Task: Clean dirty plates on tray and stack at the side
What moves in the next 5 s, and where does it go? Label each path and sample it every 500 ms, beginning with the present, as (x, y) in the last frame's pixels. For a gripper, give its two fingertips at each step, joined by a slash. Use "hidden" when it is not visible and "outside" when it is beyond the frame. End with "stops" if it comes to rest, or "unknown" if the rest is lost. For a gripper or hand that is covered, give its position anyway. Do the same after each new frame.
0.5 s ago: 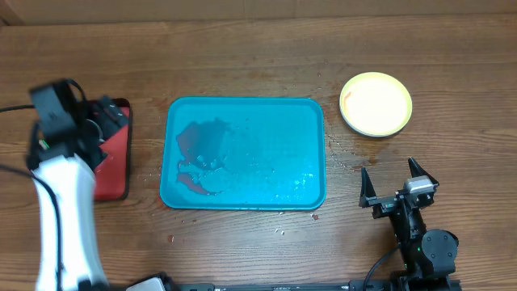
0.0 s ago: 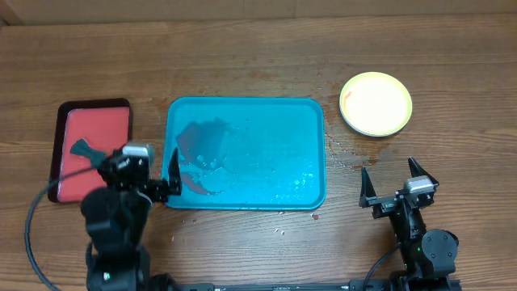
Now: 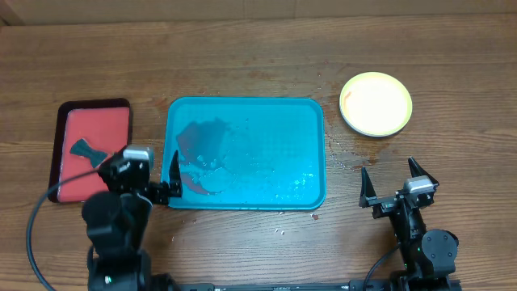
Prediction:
robot's left gripper: (128, 147)/(174, 151) (142, 161)/(187, 168) (148, 168)/(192, 173) (131, 174)/(174, 168) (133, 173)/(177, 169) (138, 172)/(182, 170) stops

